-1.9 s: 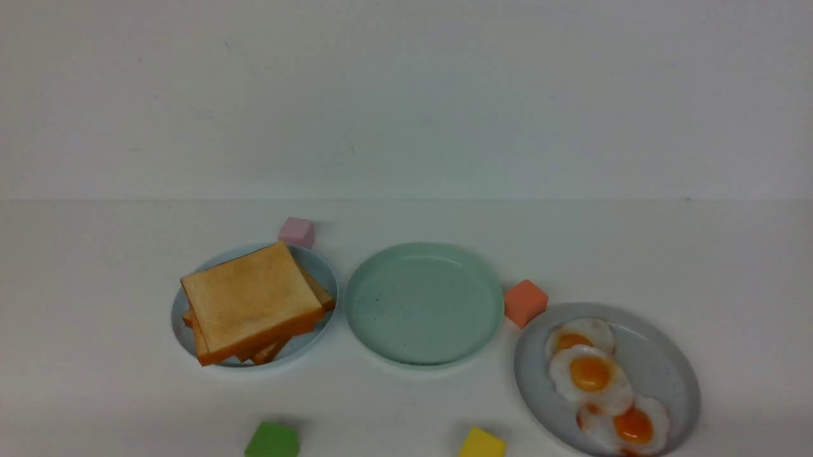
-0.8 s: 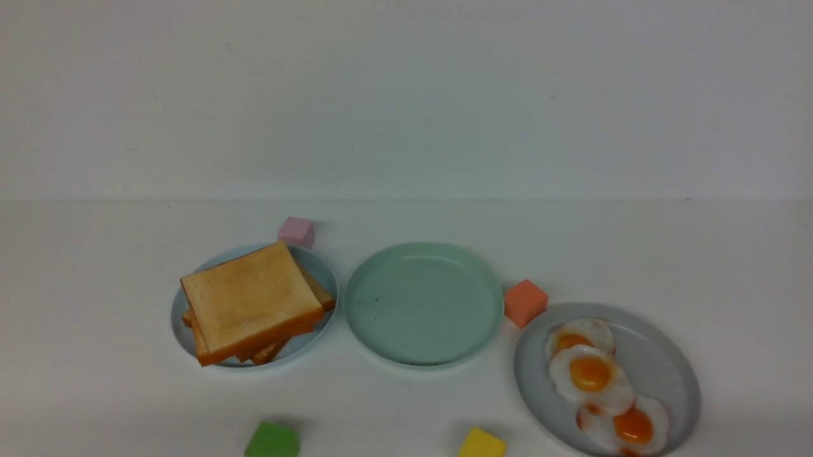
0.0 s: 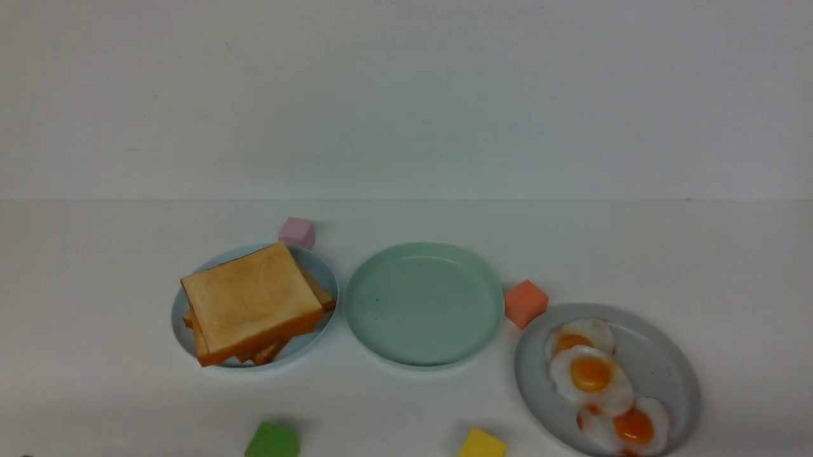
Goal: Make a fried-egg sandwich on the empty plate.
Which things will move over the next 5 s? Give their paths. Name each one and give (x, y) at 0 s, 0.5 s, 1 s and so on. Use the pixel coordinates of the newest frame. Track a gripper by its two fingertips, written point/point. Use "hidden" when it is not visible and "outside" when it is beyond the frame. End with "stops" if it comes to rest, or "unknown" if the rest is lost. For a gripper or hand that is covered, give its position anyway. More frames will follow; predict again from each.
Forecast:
robot's left gripper: outside outside outside (86, 361)/(116, 343) (153, 327)/(180, 311) (195, 324)/(218, 310) (192, 313)/(216, 300) (185, 315)/(209, 303) (192, 329)/(216, 317) (209, 318)/(209, 318) (205, 291)/(205, 291)
robot's right gripper: outside outside outside outside (680, 437)/(706, 431) (643, 440)/(666, 430) stops

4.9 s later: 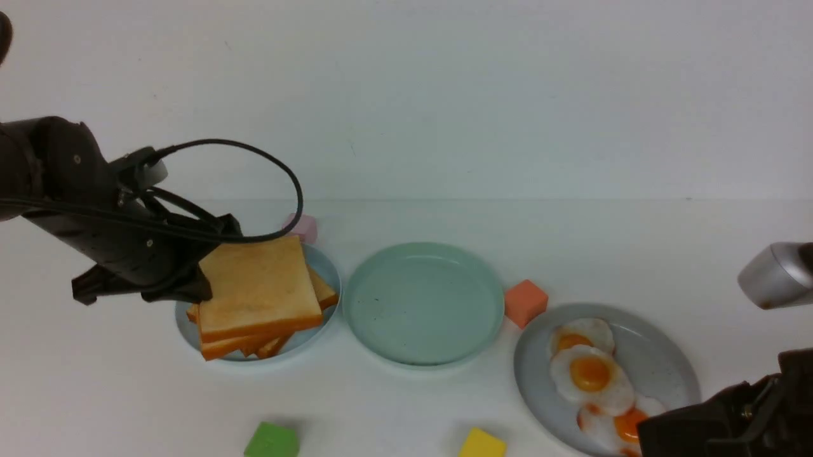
toast slice: (258, 288) (270, 294) (283, 297) (299, 291) (316, 285) (351, 284) (399, 287) (427, 296) (426, 303) stops
robot's left gripper: (205, 293)/(205, 293) (229, 284)/(229, 284) (222, 309)/(237, 303) (233, 313)/(244, 308) (239, 295)/(240, 294) (357, 258)/(357, 257) (387, 277)/(387, 277) (384, 289)/(391, 286) (321, 244)/(364, 235) (393, 361)/(405, 371) (457, 370)/(457, 370)
robot's right gripper: (642, 441)/(665, 432) (640, 434)/(663, 426) (636, 434)/(659, 426) (637, 440)/(660, 432) (637, 454)/(659, 446) (637, 451)/(659, 442) (718, 424)/(749, 420) (714, 428)/(749, 427) (653, 355)/(707, 351) (619, 337)/(656, 346) (603, 348)/(633, 353)

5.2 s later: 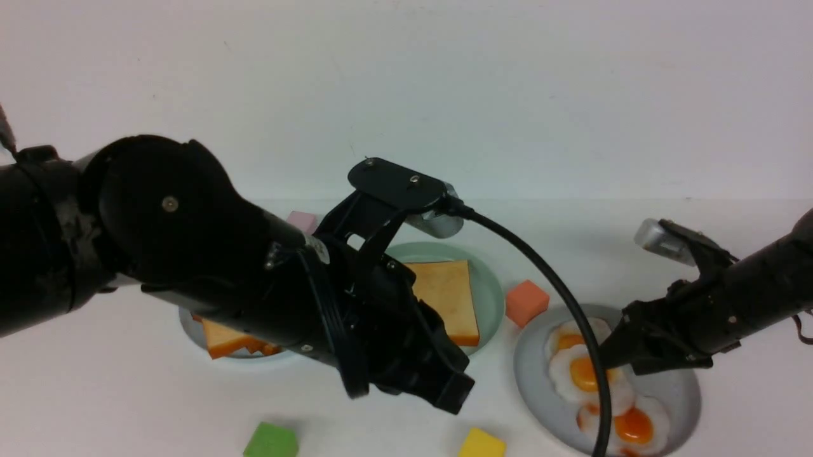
toast slice: (426, 303) (426, 303) (426, 303) (426, 303) (427, 303) (436, 301) (445, 299) stops
toast slice: (255, 307) (255, 307) (255, 307) (256, 306) (257, 301) (257, 301) (257, 301) (257, 301) (257, 301) (264, 295) (273, 294)
mint green plate: (424, 303) (424, 303) (424, 303) (424, 303) (426, 303) (434, 300) (443, 298) stops
fried egg: (591, 380) (575, 385) (576, 383) (568, 354) (488, 277) (471, 279) (453, 281) stops
orange cube: (526, 302) (526, 302) (526, 302) (526, 302) (527, 302) (535, 301) (542, 300) (544, 300) (544, 300) hidden hidden
robot's left gripper: (458, 368)/(458, 368) (456, 368)/(456, 368) (451, 375)/(451, 375) (370, 356)/(370, 356) (300, 344)/(300, 344) (296, 356)/(296, 357) (295, 355)/(296, 355) (261, 331)/(275, 330) (167, 349)/(198, 327) (213, 333)/(241, 308) (228, 321)/(239, 312)
robot's right gripper: (599, 362)/(629, 367) (585, 381)/(600, 387) (592, 386)/(597, 388) (602, 351)/(608, 353) (478, 256)/(483, 258) (445, 278)/(452, 280) (449, 256)/(487, 254) (514, 213)/(551, 201) (448, 356)/(482, 330) (442, 354)/(475, 327) (454, 374)/(487, 347)

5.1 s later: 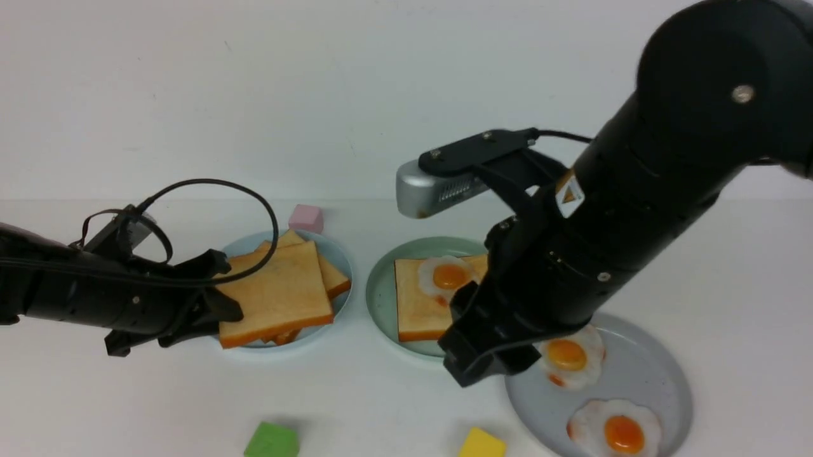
toast slice: (274, 294) (356, 279) (444, 262) (455, 274) (452, 281) stops
robot's left gripper: (228, 321)/(239, 312) (262, 279)/(273, 270) (406, 270)/(416, 262) (411, 294)/(422, 288) (404, 306)/(426, 294) (340, 282)/(387, 265) (361, 260)/(361, 260) (251, 329)/(251, 329) outside outside outside
robot's right gripper: (456, 371)/(489, 343) (533, 278)/(571, 250) (581, 266)/(623, 240) (598, 253)/(641, 228) (594, 249)/(638, 224) (604, 223)/(646, 201) (687, 244)/(687, 244) outside outside stops

